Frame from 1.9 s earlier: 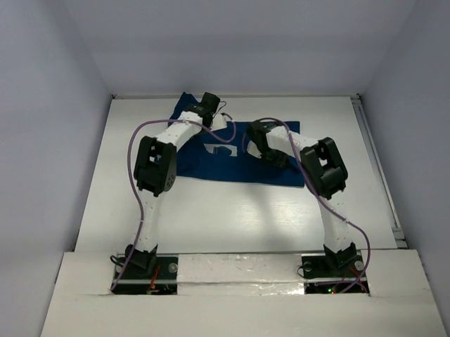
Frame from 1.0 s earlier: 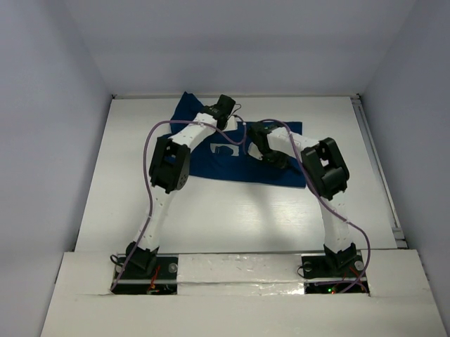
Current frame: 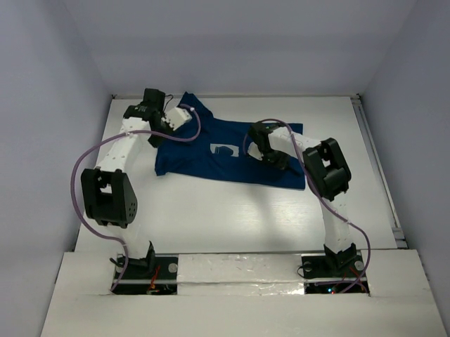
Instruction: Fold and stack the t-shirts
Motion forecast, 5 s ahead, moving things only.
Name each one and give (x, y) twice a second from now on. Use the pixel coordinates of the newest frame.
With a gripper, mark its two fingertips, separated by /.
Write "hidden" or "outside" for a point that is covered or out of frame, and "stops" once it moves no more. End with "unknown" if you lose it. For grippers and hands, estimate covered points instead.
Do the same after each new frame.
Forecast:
robot's left gripper: (156, 140)/(158, 144) (158, 169)/(163, 173) (158, 169)/(164, 173) (162, 170)/(165, 172) (158, 171)/(159, 172) (152, 168)/(154, 169) (148, 168)/(149, 169) (138, 179)/(139, 180) (133, 156)/(134, 157) (169, 135)/(172, 138) (180, 141)/(182, 143)

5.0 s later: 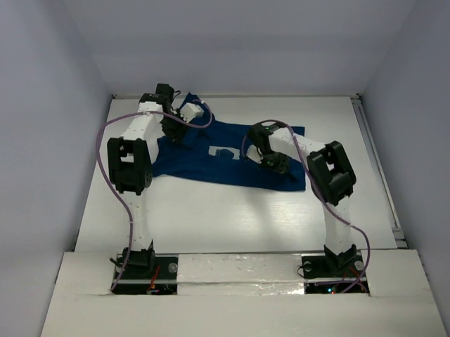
dark blue t-shirt: (224, 149) (225, 149) (225, 149) (226, 148) (228, 147) (232, 145) stops
robot's left gripper: (180, 141)/(182, 143) (183, 143)/(185, 145) (183, 145)/(184, 147) (183, 147)/(184, 149) (183, 149)/(184, 150) (183, 151)/(184, 152) (185, 153)/(185, 154) (190, 153)/(191, 154) (192, 145)/(193, 145) (185, 139)/(186, 139) (185, 130)/(186, 130)
robot's right gripper: (287, 173)/(287, 173) (293, 173)/(293, 173) (293, 168)/(294, 167) (293, 166)/(294, 162) (296, 160)/(298, 155) (300, 153)/(302, 148) (303, 148)/(306, 144) (300, 136)/(303, 133) (291, 158)/(291, 158) (286, 165)/(286, 165) (286, 166)/(286, 166)

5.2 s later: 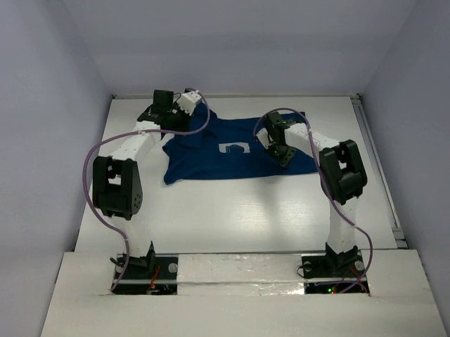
dark blue t-shirt: (233, 144) (233, 144) (232, 144) (226, 153) (219, 169) (216, 178) stops
robot's left gripper: (189, 128)/(190, 129) (197, 158)/(197, 159) (191, 164)/(192, 165) (182, 169)/(183, 170) (172, 196)/(172, 196) (177, 142)/(181, 148) (171, 125)/(176, 130) (171, 128)/(176, 132) (179, 148)/(180, 149) (178, 154)/(179, 155) (178, 158)/(179, 159)
robot's right gripper: (286, 167)/(286, 167) (286, 167)/(286, 167) (286, 172)/(286, 172) (280, 181)/(280, 181) (270, 208)/(270, 208) (262, 185)/(263, 182) (290, 128)/(294, 125) (277, 141)/(281, 139) (289, 167)/(289, 167) (284, 179)/(284, 179) (284, 187)/(284, 187)

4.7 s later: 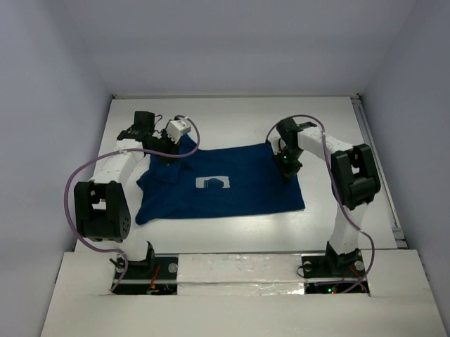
robot's left gripper: (178, 159)/(179, 160) (178, 158)/(178, 158) (178, 157)/(179, 158) (179, 149)/(179, 150) (178, 149)/(179, 150) (178, 150)/(178, 150) (178, 149)/(179, 150) (179, 147)/(180, 148) (180, 149)/(181, 150) (182, 146)/(187, 150) (182, 118)/(188, 122)
robot's right gripper: (284, 183)/(284, 183) (285, 191)/(285, 191) (288, 205)/(288, 205) (284, 166)/(289, 163) (298, 153)/(304, 149) (292, 157)/(297, 154) (296, 156)/(302, 153) (296, 162)/(300, 159) (296, 160)/(297, 160) (295, 163)/(295, 163) (294, 168)/(294, 168)

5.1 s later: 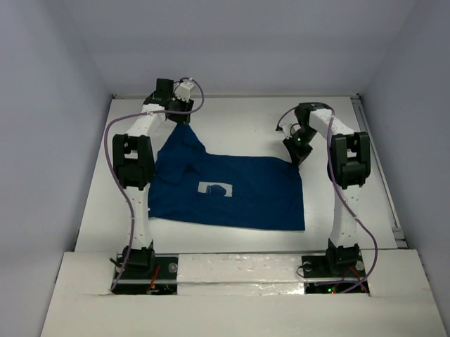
dark blue t-shirt: (218, 185) (218, 185) (218, 185) (218, 185) (218, 185) (218, 185) (218, 185) (218, 186) (219, 190) (220, 194) (220, 196)
robot's left gripper: (183, 119)/(190, 122) (180, 126)/(186, 128) (175, 112)/(181, 114) (178, 121)/(185, 123) (182, 124)/(183, 124) (178, 128)/(179, 128) (175, 119)/(176, 119) (173, 129)/(174, 130) (165, 144)/(165, 145) (161, 160)/(161, 161) (152, 166)/(153, 167)
robot's right gripper: (294, 168)/(294, 168) (293, 170)/(293, 170) (292, 171)/(292, 171) (292, 171)/(292, 171) (292, 171)/(292, 171) (296, 166)/(296, 166) (301, 161)/(301, 161) (301, 162)/(301, 162) (298, 175)/(298, 175) (300, 178)/(300, 178) (303, 190)/(303, 190)

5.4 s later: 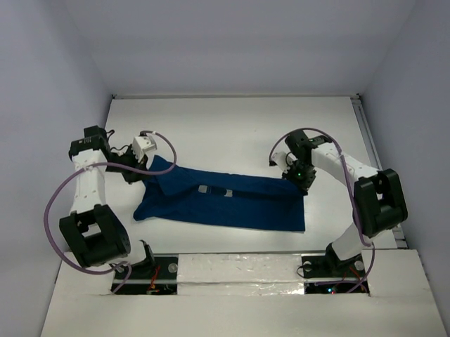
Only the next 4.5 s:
robot's left gripper: (150, 175)/(151, 176) (148, 184)/(148, 185) (146, 190)/(146, 191) (150, 203)/(151, 206) (153, 201)/(155, 207) (155, 183)/(156, 188) (162, 185)/(163, 186) (164, 184)/(164, 184) (173, 167)/(174, 167) (182, 136)/(183, 136)
robot's right gripper: (303, 193)/(303, 193) (302, 201)/(302, 201) (301, 209)/(301, 209) (301, 213)/(301, 213) (299, 214)/(300, 211) (294, 200)/(295, 198) (275, 202)/(275, 202) (274, 204)/(274, 204) (273, 205)/(273, 205) (270, 207)/(270, 207)

